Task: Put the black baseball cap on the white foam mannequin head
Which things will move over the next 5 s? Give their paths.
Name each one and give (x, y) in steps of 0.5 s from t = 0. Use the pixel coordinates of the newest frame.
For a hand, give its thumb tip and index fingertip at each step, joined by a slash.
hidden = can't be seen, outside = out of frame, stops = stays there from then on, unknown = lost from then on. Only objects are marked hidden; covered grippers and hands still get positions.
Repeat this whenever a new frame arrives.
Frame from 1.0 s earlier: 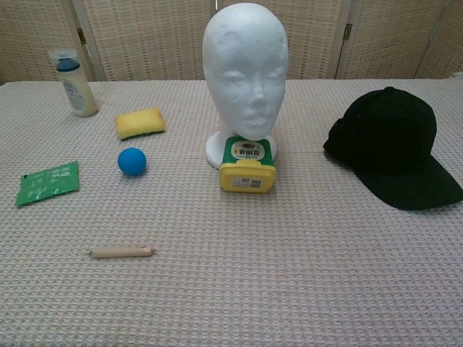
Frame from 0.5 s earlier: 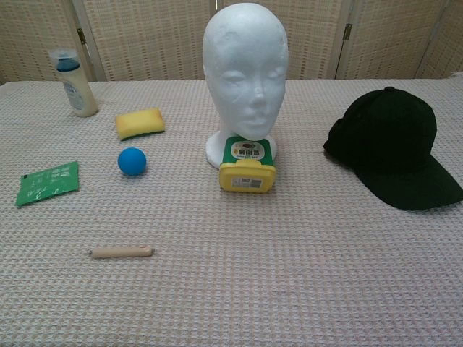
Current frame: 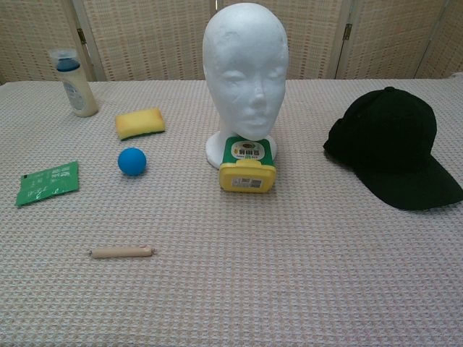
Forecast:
black baseball cap: (392, 147) (392, 147) (392, 147) (392, 147) (392, 147) (391, 147) (389, 138) (391, 97) (360, 34) (297, 0) (245, 0)
right five-fingered robot hand: outside (462, 217)/(456, 178) (462, 213)/(430, 172) (462, 218)/(429, 179) (452, 214)/(415, 177) (434, 203)/(405, 173) (422, 183)/(404, 158) (415, 127)/(412, 104) (400, 49)/(393, 31) outside outside

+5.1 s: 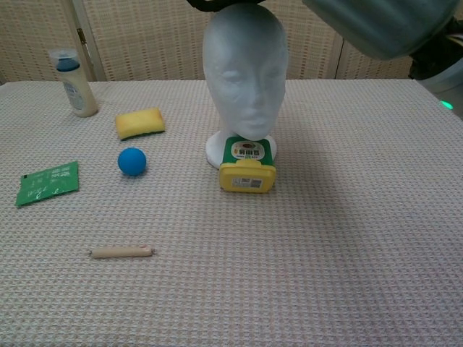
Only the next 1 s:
black baseball cap: (235, 0) (228, 11) (240, 33)
right five-fingered robot hand: outside (255, 40)/(246, 23) (258, 73)/(250, 58)

